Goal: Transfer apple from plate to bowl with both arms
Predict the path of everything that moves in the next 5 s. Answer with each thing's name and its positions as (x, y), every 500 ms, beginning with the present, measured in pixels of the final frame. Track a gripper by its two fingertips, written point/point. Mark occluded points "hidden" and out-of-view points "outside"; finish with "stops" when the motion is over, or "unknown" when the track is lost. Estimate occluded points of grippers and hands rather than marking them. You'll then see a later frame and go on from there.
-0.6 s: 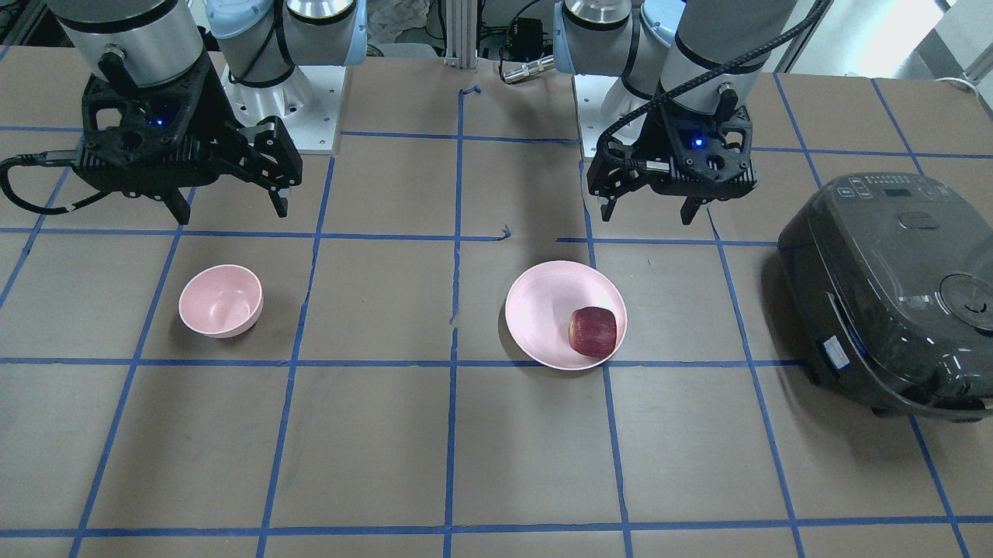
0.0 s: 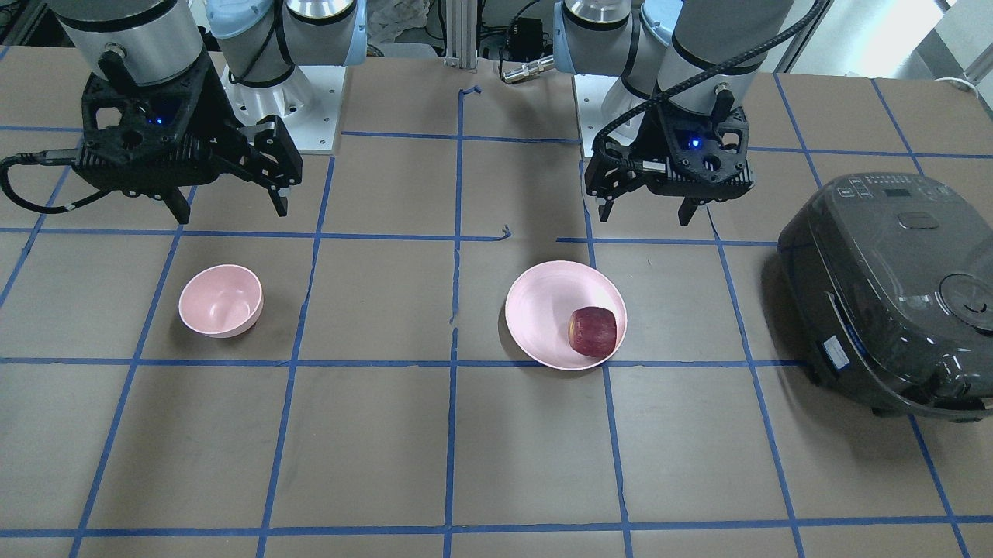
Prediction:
red apple: (593, 330) (593, 330) (593, 330) (593, 330) (593, 330) (593, 330) (593, 330) (593, 330) (590, 330) (577, 332) (559, 331)
small pink bowl: (220, 301) (220, 301) (220, 301) (220, 301) (220, 301) (220, 301) (220, 301) (220, 301) (228, 301) (274, 300) (318, 299)
robot's left gripper: (679, 221)/(606, 218) (676, 222)/(604, 219) (673, 226)/(602, 224) (679, 228)/(606, 226) (681, 227)/(609, 225) (663, 247)/(595, 246) (635, 309)/(575, 308) (624, 326)/(568, 325) (615, 333)/(563, 332) (607, 335)/(568, 334) (579, 328)/(539, 325)
robot's right gripper: (280, 210)/(191, 217) (281, 210)/(192, 216) (282, 209)/(194, 216) (283, 207)/(196, 214) (284, 207)/(197, 214) (271, 215)/(189, 220) (218, 253)/(151, 257) (215, 280)/(161, 282) (216, 293)/(199, 294) (212, 304)/(209, 305) (301, 305)/(298, 306)

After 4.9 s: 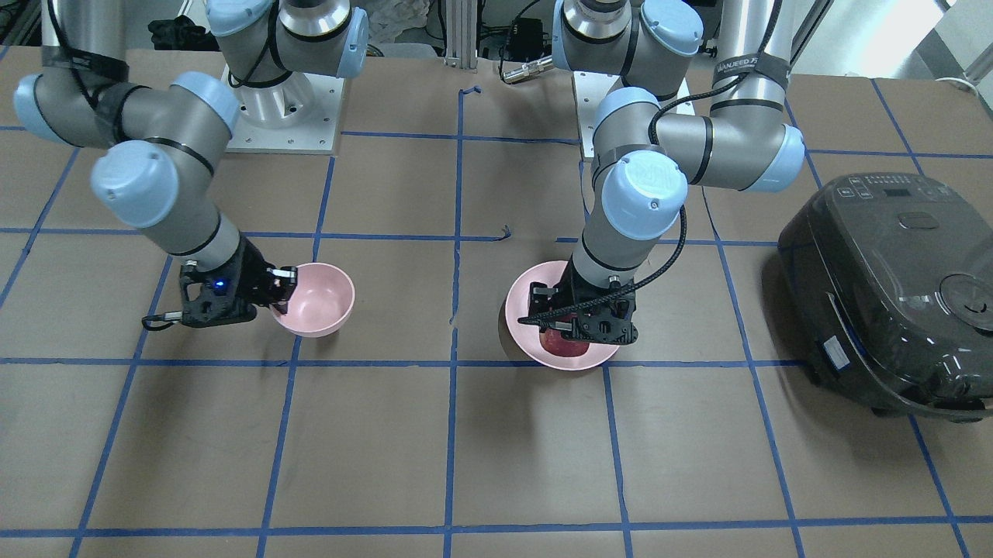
red apple: (565, 333) (527, 319) (488, 306) (435, 293) (414, 295) (393, 297) (382, 297) stops
small pink bowl: (313, 299) (345, 295) (378, 292) stops
robot's left gripper: (585, 331)/(545, 328) (544, 313)/(503, 311) (508, 302)/(467, 300) (452, 287)/(411, 286) (408, 287)/(367, 288) (398, 291)/(357, 292) (416, 293)/(360, 293) (451, 293)/(391, 290) (572, 260)/(507, 251) (701, 230)/(630, 226) (737, 220)/(663, 219)
robot's right gripper: (285, 307)/(282, 308) (349, 295)/(347, 296) (347, 299)/(308, 303) (314, 248)/(239, 254) (287, 183)/(198, 189) (287, 176)/(198, 183) (288, 176)/(199, 183) stops

